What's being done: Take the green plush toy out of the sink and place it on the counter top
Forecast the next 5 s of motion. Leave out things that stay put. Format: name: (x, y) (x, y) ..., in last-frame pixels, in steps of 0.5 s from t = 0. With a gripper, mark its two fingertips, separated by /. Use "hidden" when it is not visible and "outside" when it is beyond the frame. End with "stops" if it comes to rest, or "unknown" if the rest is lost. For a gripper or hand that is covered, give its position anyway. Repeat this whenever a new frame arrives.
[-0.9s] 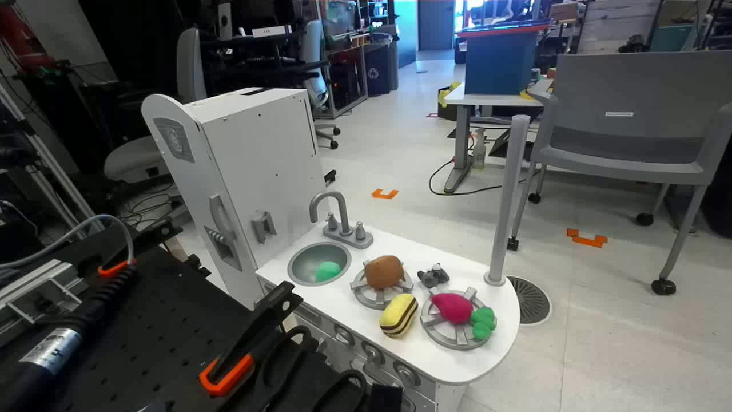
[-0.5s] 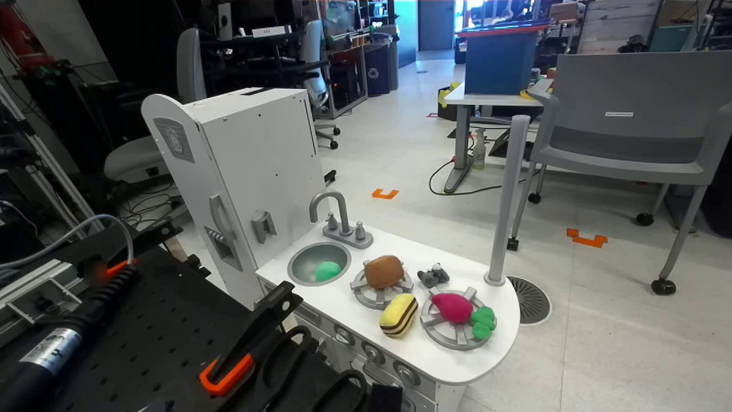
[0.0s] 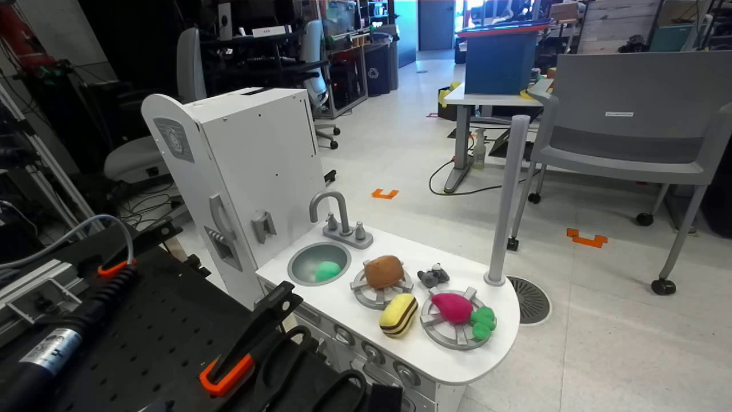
gripper: outside (312, 71)/(275, 77) (337, 169)/(302, 166) (335, 230)/(301, 222) (339, 253)/(305, 248) (342, 265)/(309, 263) (347, 266)/(315, 266) (334, 270)/(301, 272) (337, 267)/(316, 269) (331, 267)/(326, 267) (314, 267)/(310, 267)

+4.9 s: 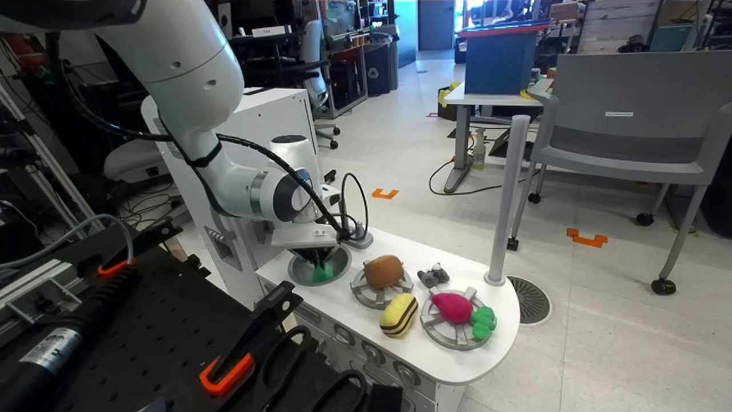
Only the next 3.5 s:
green plush toy: (323, 272) (300, 263) (319, 254) (345, 259) (350, 261) stops
gripper: (323, 268)/(319, 269) (301, 256)/(298, 256) (318, 246)/(314, 245) (348, 253)/(344, 252) (360, 256)/(356, 256) (364, 251)/(349, 249) (377, 249)/(345, 245) (375, 246)/(342, 241)

